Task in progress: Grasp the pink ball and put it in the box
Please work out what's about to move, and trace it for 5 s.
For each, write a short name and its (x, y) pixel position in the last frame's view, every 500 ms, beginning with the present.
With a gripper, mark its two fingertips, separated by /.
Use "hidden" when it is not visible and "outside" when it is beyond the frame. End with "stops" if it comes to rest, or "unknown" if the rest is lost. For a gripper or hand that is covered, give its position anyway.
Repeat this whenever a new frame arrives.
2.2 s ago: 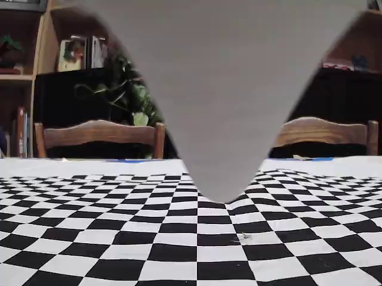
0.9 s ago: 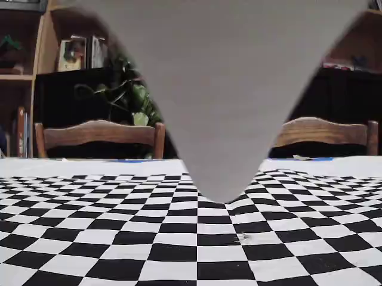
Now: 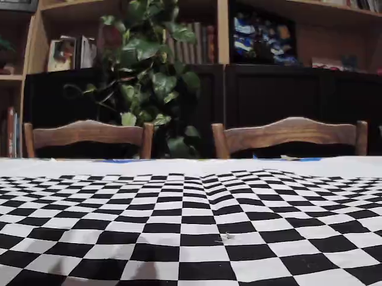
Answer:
pink ball: hidden hidden hidden hidden (346, 175) (295, 176) (245, 178) (212, 178) (206, 178) (200, 178) (199, 178)
white robot gripper: outside outside outside outside outside outside outside outside outside (109, 45)/(232, 49) (116, 62)/(230, 66)

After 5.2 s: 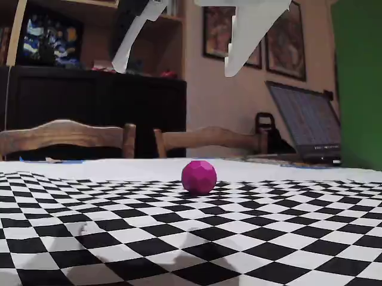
pink ball: (199, 178) (195, 177) (191, 177) (189, 177) (189, 177) (189, 177) (189, 176) (189, 176) (187, 176) (185, 176) (184, 176)
white robot gripper: (120, 71)/(229, 75) (126, 86)/(227, 91) (132, 102)/(225, 106) (138, 117)/(224, 122) (142, 131)/(222, 136) (145, 146)/(221, 150) (148, 156)/(221, 160) (151, 161)/(220, 165) (152, 164)/(219, 168) (153, 167)/(219, 171) (154, 168)/(218, 172)

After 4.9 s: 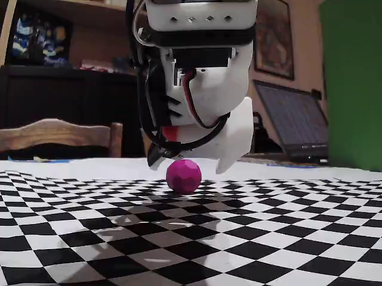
pink ball: (184, 176) (184, 176) (184, 176) (185, 177) (187, 177) (193, 177) (199, 176) (201, 161) (201, 136) (201, 99) (200, 44)
white robot gripper: (154, 169)/(218, 173) (155, 167)/(218, 171) (155, 165)/(217, 169) (156, 169)/(217, 173) (156, 177)/(218, 181) (167, 181)/(218, 184) (177, 186)/(218, 188) (181, 174)/(219, 175) (180, 151)/(219, 152) (179, 115)/(219, 115) (177, 59)/(221, 59)

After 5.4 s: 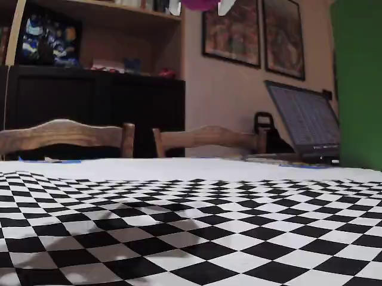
pink ball: (200, 1) hidden hidden hidden hidden hidden hidden hidden (199, 0) (200, 14) (201, 30)
white robot gripper: (175, 14)/(221, 14) outside outside outside outside outside outside outside (162, 10)/(233, 10) (165, 28)/(231, 29) (169, 51)/(229, 52)

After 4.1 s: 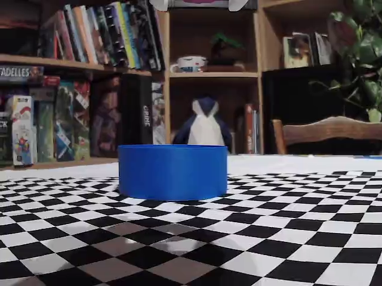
pink ball: (199, 0) (200, 17) (201, 34) (202, 51) (202, 71) (202, 84) (202, 96) (202, 107) (202, 115) (202, 118) (202, 120)
white robot gripper: (162, 10)/(233, 10) (166, 33)/(231, 33) (170, 56)/(229, 57) (173, 79)/(227, 80) (174, 96)/(224, 97) (176, 106)/(223, 107) (177, 116)/(222, 117) (178, 125)/(221, 126) (180, 132)/(221, 133) (180, 135)/(221, 136) (176, 136)/(221, 137)

